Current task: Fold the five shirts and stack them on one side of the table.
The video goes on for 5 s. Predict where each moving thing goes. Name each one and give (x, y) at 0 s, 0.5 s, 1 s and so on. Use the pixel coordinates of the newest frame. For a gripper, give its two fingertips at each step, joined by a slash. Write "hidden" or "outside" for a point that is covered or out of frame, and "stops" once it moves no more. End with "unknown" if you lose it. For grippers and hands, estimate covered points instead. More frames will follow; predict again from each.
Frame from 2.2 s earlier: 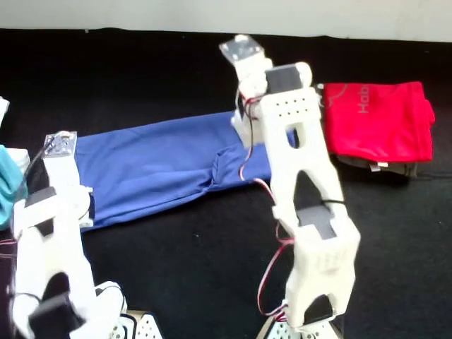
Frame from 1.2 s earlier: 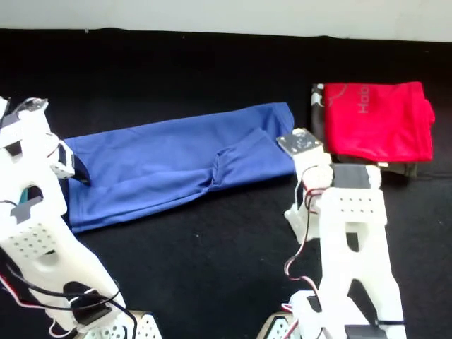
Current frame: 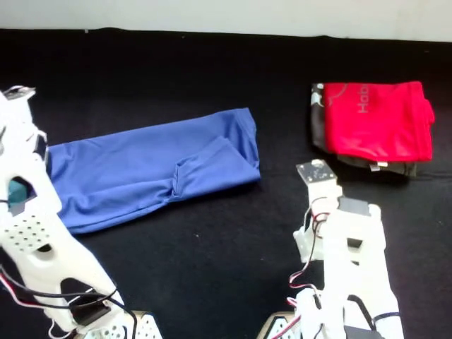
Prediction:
blue shirt: (147, 170) (166, 165) (185, 160) (194, 155) (199, 154) (202, 153) stops
left gripper: (47, 177)/(41, 178) (109, 175)/(103, 175) (171, 173)/(166, 171) (205, 157)/(199, 155) (228, 152)/(221, 149) (238, 144)/(231, 141) (214, 150)/(207, 147) (232, 155)/(226, 152) (243, 146)/(236, 143) (237, 134)/(229, 131) (231, 122)/(221, 120)

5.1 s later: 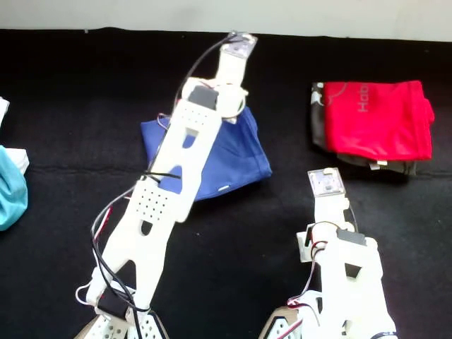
left gripper: (230, 120)/(220, 117) (235, 123)/(226, 120) (235, 124)/(226, 121) (248, 143)/(240, 139) (265, 166)/(257, 161) (252, 151)/(244, 146) (203, 168)/(195, 165) (160, 193)/(153, 191) (129, 207)/(121, 205) (117, 213)/(109, 212) (117, 213)/(109, 212)
right gripper: (319, 223)/(327, 222) (319, 223)/(327, 222) (319, 223)/(327, 222) (319, 223)/(327, 222) (319, 223)/(327, 222) (319, 223)/(327, 222) (319, 223)/(327, 222) (319, 223)/(327, 222) (319, 223)/(327, 222) (320, 221)/(328, 221) (317, 195)/(328, 195)

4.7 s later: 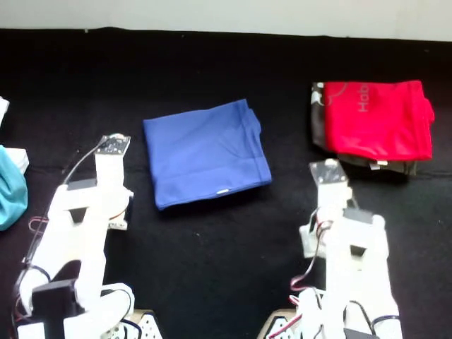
blue shirt: (206, 154) (206, 154) (206, 154) (206, 154) (206, 154) (237, 136) (286, 125) (315, 125) (327, 101) (352, 84) (369, 101)
right gripper: (321, 220)/(329, 220) (314, 178)/(328, 178) (265, 145)/(289, 142) (236, 136)/(266, 133) (237, 137)/(250, 135) (268, 118)/(276, 117) (315, 110)/(322, 111) (342, 115)/(350, 116) (348, 94)/(356, 95) (374, 85)/(383, 86) (396, 101)/(404, 102)

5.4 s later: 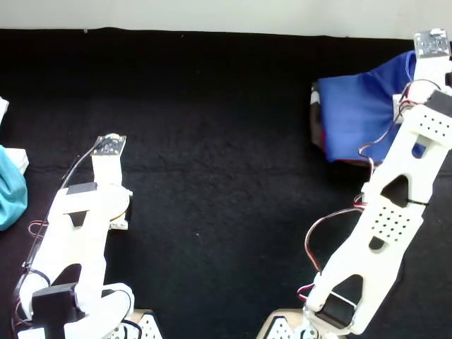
turquoise shirt: (8, 188) (8, 188) (8, 188) (8, 188) (8, 188) (8, 188) (8, 188) (8, 188) (9, 187) (10, 180) (13, 164)
left gripper: (116, 213)/(108, 212) (116, 213)/(108, 212) (116, 213)/(108, 212) (116, 213)/(108, 212) (116, 213)/(108, 212) (116, 213)/(108, 212) (75, 207)/(64, 208) (28, 206)/(16, 213) (11, 209)/(1, 215) (12, 198)/(5, 202) (16, 168)/(10, 172)
right gripper: (412, 113)/(420, 114) (404, 100)/(419, 102) (389, 97)/(409, 98) (346, 132)/(365, 131) (303, 166)/(320, 163) (267, 188)/(284, 186) (255, 196)/(267, 196) (248, 203)/(257, 202) (245, 206)/(254, 203) stops

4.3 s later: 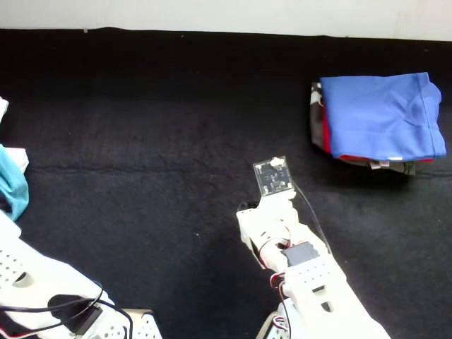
turquoise shirt: (9, 186) (12, 170) (46, 148) (101, 121) (130, 119) (121, 157) (112, 186) (111, 186) (111, 186) (123, 179) (154, 162)
white printed shirt: (5, 147) (6, 144) (10, 147) (15, 153) (18, 159) (19, 166) (19, 172) stops
left gripper: (10, 210)/(3, 215) (14, 180)/(8, 184) (47, 146)/(41, 148) (99, 110)/(92, 109) (110, 104)/(102, 103) (59, 142)/(52, 144) (18, 180)/(11, 184) (18, 189)/(11, 192) (18, 189)/(11, 192) (39, 188)/(32, 190) (73, 171)/(66, 172)
right gripper: (245, 206)/(254, 203) (245, 206)/(254, 203) (245, 206)/(254, 203) (245, 206)/(254, 203) (245, 206)/(253, 204) (244, 206)/(253, 204) (236, 208)/(246, 204) (188, 224)/(202, 210) (173, 224)/(182, 213) (194, 197)/(200, 192) (253, 146)/(261, 142)

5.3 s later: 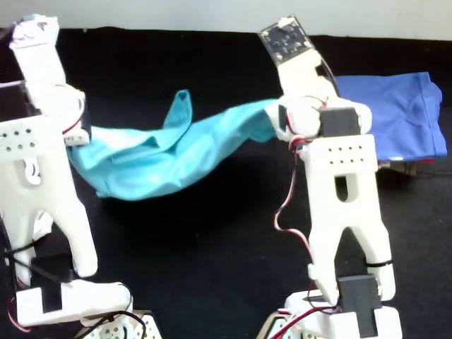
turquoise shirt: (173, 150) (184, 172) (185, 175) (189, 177) (193, 177) (209, 170) (225, 164) (234, 160) (234, 160) (232, 159) (229, 158)
left gripper: (79, 147)/(71, 148) (92, 187)/(71, 188) (71, 177)/(47, 180) (109, 201)/(83, 198) (125, 210)/(100, 206) (129, 209)/(103, 205) (132, 208)/(106, 204) (143, 210)/(118, 205) (158, 213)/(142, 208) (155, 204)/(148, 201) (148, 193)/(141, 190)
right gripper: (289, 121)/(297, 119) (285, 145)/(296, 141) (281, 154)/(302, 148) (216, 214)/(234, 198) (207, 215)/(225, 201) (232, 177)/(246, 167) (257, 140)/(268, 134) (274, 120)/(283, 117) (280, 128)/(289, 125) (266, 150)/(280, 144) (242, 173)/(258, 164)

